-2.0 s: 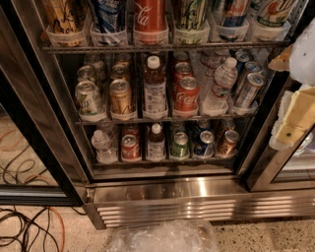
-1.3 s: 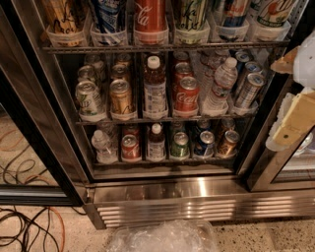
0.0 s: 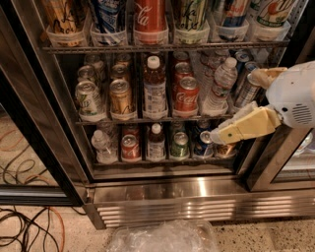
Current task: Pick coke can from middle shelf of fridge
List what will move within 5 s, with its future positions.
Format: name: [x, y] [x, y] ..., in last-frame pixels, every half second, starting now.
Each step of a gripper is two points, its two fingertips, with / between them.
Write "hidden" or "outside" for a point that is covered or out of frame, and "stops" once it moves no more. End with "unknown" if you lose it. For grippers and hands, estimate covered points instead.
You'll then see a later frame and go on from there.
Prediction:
robot gripper with yellow fingers: [213, 137]/[252, 74] [212, 135]/[255, 74] [202, 132]/[253, 74] [189, 128]/[248, 77] [182, 127]/[242, 81] [178, 128]/[237, 85] [177, 129]/[237, 86] [173, 133]/[232, 95] [170, 135]/[230, 103] [169, 136]/[229, 110] [172, 134]/[231, 109]

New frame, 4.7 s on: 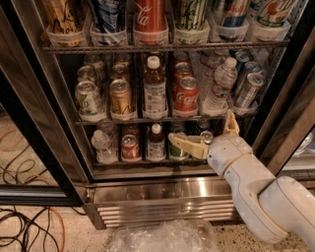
robot gripper with yellow fingers: [170, 137]/[229, 111] [174, 132]/[231, 107] [175, 131]/[232, 106] [182, 122]/[220, 107] [183, 121]/[219, 107] [182, 122]/[220, 106] [185, 119]/[214, 106] [179, 116]/[210, 101] [170, 107]/[203, 92] [170, 100]/[202, 88] [166, 95]/[201, 86]

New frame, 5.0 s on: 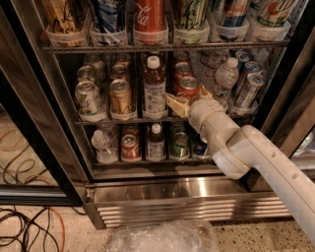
red Coca-Cola can: [187, 95] [187, 95] [187, 94] [187, 92] [187, 91] [187, 87] [186, 85] [186, 85] [188, 90] [189, 96] [188, 103]
robot gripper with yellow fingers: [166, 95]/[201, 86] [169, 94]/[200, 86] [170, 93]/[200, 85] [171, 91]/[200, 84] [172, 90]/[200, 82] [172, 86]/[199, 77] [171, 84]/[199, 74] [172, 84]/[199, 73] [173, 88]/[201, 77] [173, 94]/[202, 81] [172, 101]/[202, 87]

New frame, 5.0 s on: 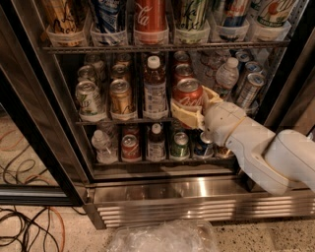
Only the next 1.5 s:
red Coca-Cola can: [188, 103] [188, 108] [184, 116] [178, 124]
robot gripper with yellow fingers: [172, 101]/[202, 87] [172, 108]/[202, 91] [167, 116]/[197, 97] [158, 125]/[191, 105]

